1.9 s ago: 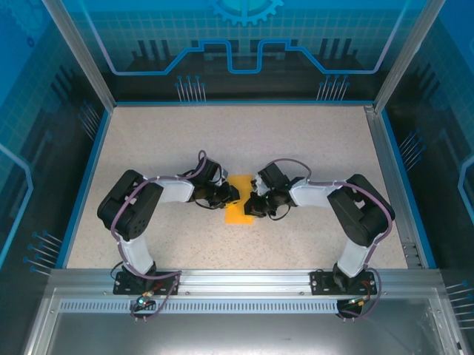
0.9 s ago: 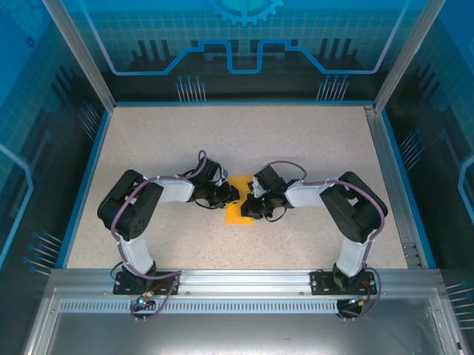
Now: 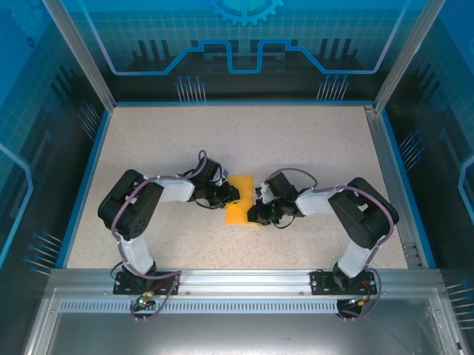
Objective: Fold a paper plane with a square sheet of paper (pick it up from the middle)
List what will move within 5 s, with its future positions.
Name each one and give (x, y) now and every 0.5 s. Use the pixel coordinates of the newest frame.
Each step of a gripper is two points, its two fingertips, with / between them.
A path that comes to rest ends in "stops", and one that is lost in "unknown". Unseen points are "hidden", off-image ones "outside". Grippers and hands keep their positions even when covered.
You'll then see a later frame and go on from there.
robot's left gripper: (235, 202)/(239, 200) (235, 202)/(239, 200) (235, 202)/(239, 200) (237, 199)/(242, 196) (246, 208)/(246, 208) (245, 209)/(245, 209) (245, 211)/(245, 211) (244, 211)/(244, 211) (243, 211)/(243, 210) (242, 210)/(243, 210) (240, 208)/(240, 207)

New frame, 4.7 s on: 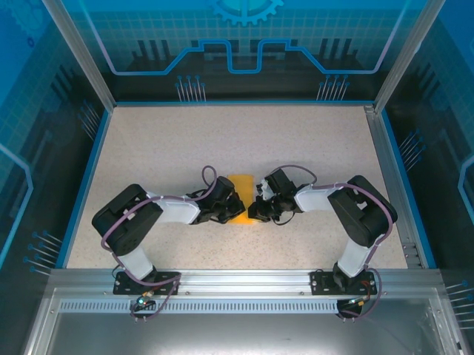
robot's left gripper: (242, 209)/(242, 209) (237, 206)/(238, 205) (229, 200)/(230, 199) (219, 196)/(221, 194) (240, 195)/(240, 195) (238, 204)/(239, 203) (238, 204)/(239, 203) (238, 204)/(239, 203) (239, 198)/(241, 197) (239, 200)/(241, 199) (238, 203)/(239, 202)
robot's right gripper: (248, 218)/(250, 218) (249, 218)/(250, 218) (249, 218)/(250, 218) (248, 218)/(250, 218) (250, 217)/(252, 218) (243, 212)/(245, 213) (248, 219)/(250, 220) (250, 220)/(253, 221) (251, 205)/(257, 208) (250, 204)/(255, 207) (248, 204)/(253, 206)

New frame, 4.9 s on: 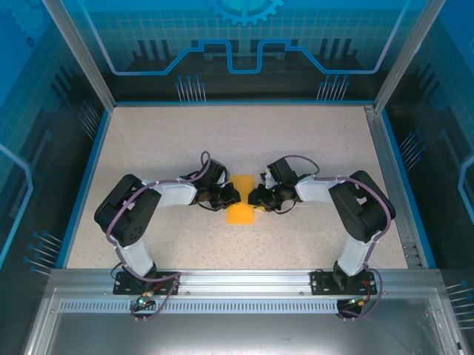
orange folded paper: (240, 200) (241, 198) (242, 196) (262, 182) (277, 184) (268, 197) (254, 204) stops
robot's left gripper: (238, 203)/(239, 202) (238, 202)/(240, 201) (233, 195)/(236, 194) (208, 185)/(215, 180) (198, 188)/(206, 182) (183, 192)/(192, 185) (190, 195)/(201, 188) (227, 195)/(236, 191) (233, 198)/(242, 193) (235, 196)/(244, 192) (240, 197)/(248, 194)
robot's right gripper: (248, 204)/(254, 206) (246, 202)/(250, 204) (247, 204)/(249, 204) (262, 187)/(263, 187) (292, 187)/(294, 186) (259, 203)/(263, 201) (239, 207)/(249, 205) (265, 197)/(275, 199) (261, 180)/(270, 184) (262, 182)/(272, 186) (263, 186)/(273, 190)

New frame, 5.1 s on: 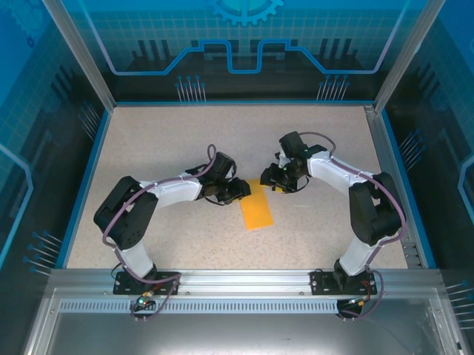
robot's right gripper: (263, 185)/(273, 189) (265, 195)/(274, 198) (264, 210)/(273, 212) (263, 210)/(271, 213) (262, 211)/(270, 214) (265, 212)/(274, 214) (264, 214)/(271, 216) (263, 212)/(270, 215) (265, 208)/(273, 212) stops

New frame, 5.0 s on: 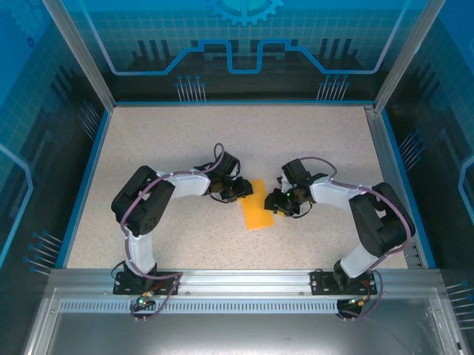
robot's right gripper: (266, 209)/(274, 212) (266, 211)/(273, 213) (266, 211)/(273, 213) (263, 215)/(269, 217) (264, 214)/(271, 217) (267, 218)/(275, 221) (265, 219)/(274, 222) (266, 221)/(273, 224) (266, 221)/(272, 224) (263, 220)/(269, 223) (256, 213)/(264, 216)

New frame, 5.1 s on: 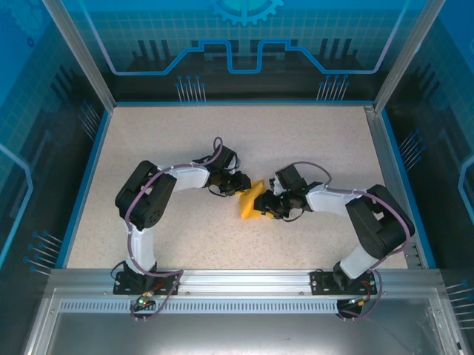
robot's left gripper: (243, 191)/(249, 189) (243, 191)/(249, 189) (243, 191)/(249, 189) (243, 191)/(249, 189) (242, 192)/(249, 190) (237, 201)/(248, 200) (249, 224)/(263, 234) (253, 220)/(267, 231) (256, 220)/(259, 223) (251, 218)/(252, 218) (250, 217)/(251, 217)
robot's right gripper: (254, 209)/(262, 213) (251, 199)/(262, 204) (249, 198)/(260, 203) (250, 199)/(260, 204) (258, 203)/(264, 206) (258, 204)/(259, 205) (258, 204)/(259, 205) (258, 204)/(259, 205) (258, 203)/(260, 204) (262, 201)/(268, 204) (255, 189)/(257, 190)

